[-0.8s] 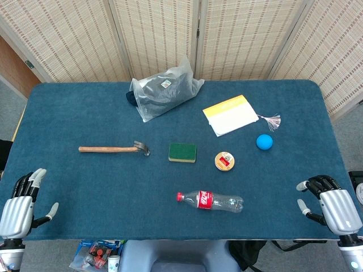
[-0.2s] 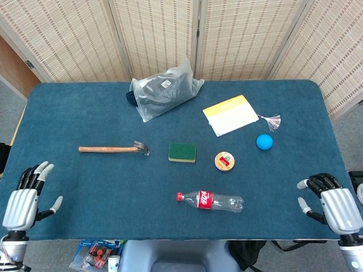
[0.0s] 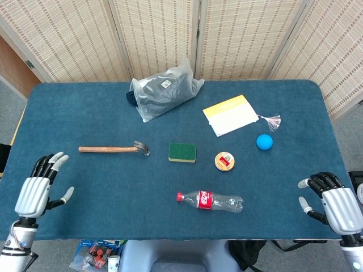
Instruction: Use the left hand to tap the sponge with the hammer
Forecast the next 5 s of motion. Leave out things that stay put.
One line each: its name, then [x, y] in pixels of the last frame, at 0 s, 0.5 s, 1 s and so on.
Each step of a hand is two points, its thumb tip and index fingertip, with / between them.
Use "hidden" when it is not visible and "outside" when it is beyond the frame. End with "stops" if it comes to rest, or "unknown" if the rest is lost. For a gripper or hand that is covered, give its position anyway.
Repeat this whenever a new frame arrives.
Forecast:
wooden-handled claw hammer: [116, 149] [116, 149] [116, 149] [116, 149] [116, 149] [116, 149] [118, 148] [126, 143] [142, 144] [148, 146] [147, 147]
left robot hand: [73, 188]/[67, 156] [106, 171]/[110, 144] [114, 165]/[117, 141] [121, 160]/[124, 139] [123, 157]/[125, 140] [124, 155]/[126, 142] [130, 151]/[131, 140] [138, 146]/[140, 137] [153, 148]/[156, 139] [159, 150]/[163, 141] [159, 151]/[162, 143]
right robot hand: [301, 198]/[299, 186] [304, 200]/[303, 188] [305, 199]/[304, 187] [307, 199]/[305, 186] [309, 199]/[308, 187] [310, 199]/[309, 187] [310, 200]/[310, 188] [309, 200]/[309, 188] [310, 200]/[309, 188] [312, 201]/[311, 189] [313, 202]/[313, 190]

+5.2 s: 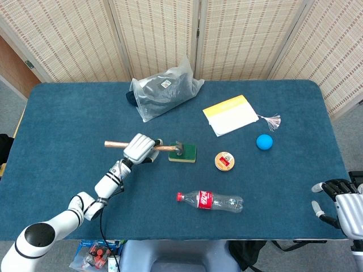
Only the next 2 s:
wooden-handled claw hammer: [146, 147] [144, 144] [141, 146] [129, 144] [120, 147]
left robot hand: [158, 151]/[161, 143] [157, 148]/[159, 139] [153, 149]/[156, 141] [142, 147]/[145, 137] [133, 151]/[138, 139]

